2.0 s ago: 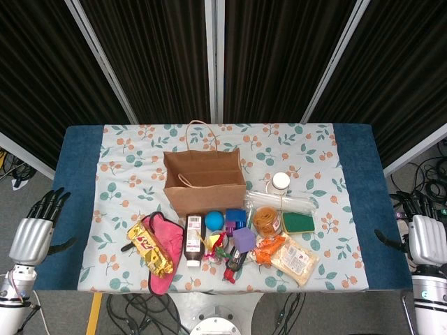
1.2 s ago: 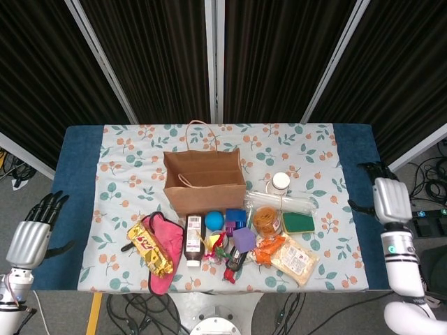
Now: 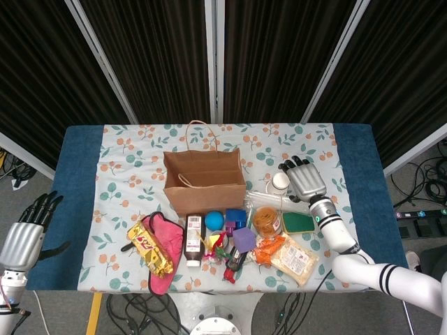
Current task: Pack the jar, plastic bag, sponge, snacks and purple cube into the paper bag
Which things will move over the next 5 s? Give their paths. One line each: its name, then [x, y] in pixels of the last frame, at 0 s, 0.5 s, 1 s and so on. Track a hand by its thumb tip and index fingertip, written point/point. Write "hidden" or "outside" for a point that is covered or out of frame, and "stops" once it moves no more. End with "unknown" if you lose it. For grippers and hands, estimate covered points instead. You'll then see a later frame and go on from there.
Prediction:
white paper cup: [279, 184] [278, 184] [279, 184] [281, 169] [265, 128] [223, 156] [225, 173] [230, 189] stops
right robot hand: [289, 197]/[279, 167] [284, 197]/[272, 167] [281, 193]/[274, 171] [287, 177]/[281, 155] [274, 144]/[268, 116] [233, 170]/[222, 142] [230, 177]/[212, 136] [262, 172]/[252, 126] [307, 195]/[300, 158] [287, 207]/[280, 175] [281, 209]/[275, 186]

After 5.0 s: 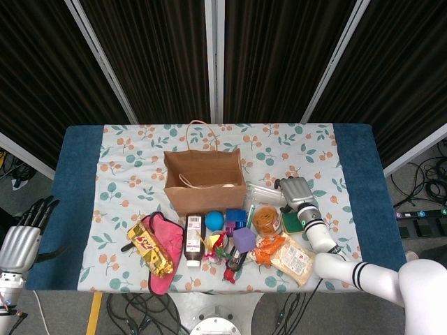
clear plastic bag bundle: [280, 197] [282, 175] [284, 139] [210, 142] [180, 151] [186, 158] [186, 178] stops
green and yellow sponge: [298, 223] [305, 209] stops
right robot hand: [281, 209]/[275, 186] [288, 186]/[287, 167] [292, 153]/[292, 131] [223, 156]/[219, 131] [191, 166]/[188, 141] [191, 172]/[191, 147] [198, 182]/[188, 132] [238, 179]/[233, 131] [288, 214]/[287, 173] [284, 229]/[278, 190] [271, 231]/[265, 191]

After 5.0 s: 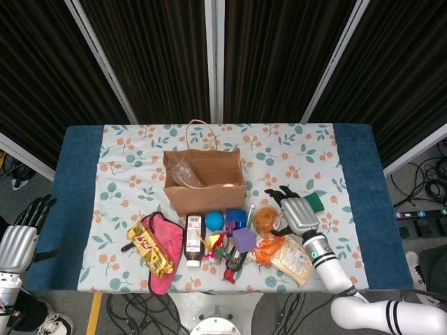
clear jar with orange-brown contents: [266, 221] [265, 220] [262, 218] [266, 215] [267, 196] [250, 168] [212, 157] [200, 160] [207, 179] [205, 188] [205, 188]
left robot hand: [65, 245]/[57, 198] [61, 244]/[52, 198] [59, 244]/[51, 198] [60, 243]/[52, 198] [62, 242]/[53, 197] [63, 241]/[54, 194] [59, 240]/[50, 193] [57, 238]/[47, 192] [60, 239]/[51, 192] [65, 241]/[58, 194] [68, 242]/[62, 195]
right robot hand: [271, 231]/[265, 191] [263, 232]/[258, 193] [260, 233]/[254, 195] [262, 229]/[258, 199] [262, 213]/[258, 178] [244, 187]/[238, 148] [209, 176]/[200, 137] [201, 178]/[185, 129] [218, 172]/[209, 119] [273, 177]/[267, 131] [313, 204]/[300, 167]

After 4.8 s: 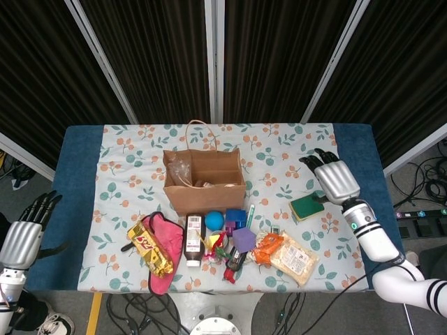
green and yellow sponge: [307, 207] [307, 207] [307, 207] [307, 209] [309, 197] [282, 170] [230, 158] [205, 166] [207, 178] [210, 181] [210, 181]
left robot hand: [68, 241]/[62, 195] [68, 242]/[61, 195] [67, 243]/[60, 196] [66, 243]/[59, 197] [67, 244]/[60, 197] [67, 243]/[60, 196] [63, 241]/[55, 195] [60, 239]/[51, 194] [61, 239]/[52, 193] [65, 239]/[56, 193] [67, 240]/[58, 195]
right robot hand: [314, 198]/[300, 159] [313, 213]/[300, 178] [309, 220]/[295, 188] [309, 221]/[299, 195] [311, 208]/[303, 184] [286, 182]/[277, 154] [237, 170]/[224, 141] [215, 171]/[198, 133] [223, 168]/[204, 119] [279, 192]/[270, 142] [302, 237]/[296, 190]

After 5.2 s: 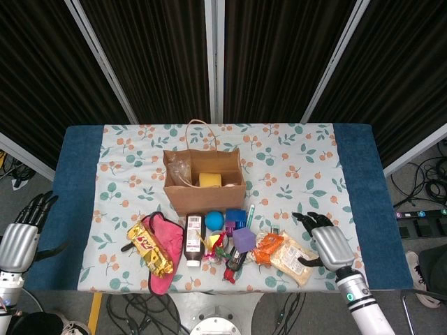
orange and white snack packet: [263, 248] [263, 248] [263, 248] [263, 248] [262, 249] [261, 250] [278, 231] [243, 182] [214, 179] [207, 190] [206, 191]
purple cube: [244, 239] [244, 239] [244, 239] [244, 239] [245, 239] [245, 239] [256, 239] [258, 244] stops
left robot hand: [68, 241]/[59, 195] [59, 241]/[47, 195] [58, 241]/[46, 195] [56, 240]/[42, 194] [54, 239]/[39, 192] [52, 239]/[38, 193] [59, 239]/[45, 193] [59, 239]/[45, 192] [56, 238]/[41, 192] [58, 239]/[44, 192] [62, 240]/[50, 194]
right robot hand: [298, 258]/[293, 214] [288, 271]/[286, 228] [286, 270]/[283, 229] [280, 263]/[272, 234] [271, 259]/[265, 236] [272, 257]/[268, 244] [290, 241]/[288, 228] [256, 193]/[255, 179] [225, 174]/[223, 155] [244, 175]/[243, 146] [274, 220]/[275, 186]

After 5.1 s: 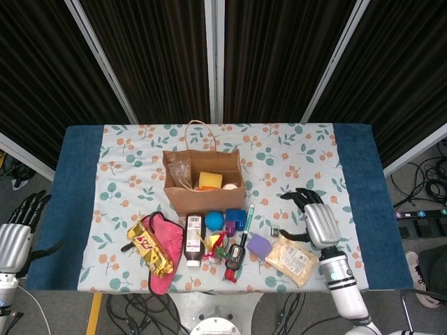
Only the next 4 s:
purple cube: [259, 246] [259, 246] [259, 246] [259, 246] [259, 244] [259, 234] [269, 199] [239, 169] [206, 173]
left robot hand: [63, 241]/[51, 195] [56, 241]/[42, 195] [53, 241]/[37, 194] [51, 240]/[34, 195] [50, 240]/[33, 194] [51, 239]/[34, 194] [54, 238]/[38, 193] stops
right robot hand: [280, 231]/[281, 197] [265, 253]/[263, 216] [260, 259]/[257, 223] [257, 261]/[255, 226] [256, 256]/[254, 227] [258, 243]/[256, 223] [268, 211]/[267, 189] [238, 183]/[236, 158] [236, 177]/[236, 137]

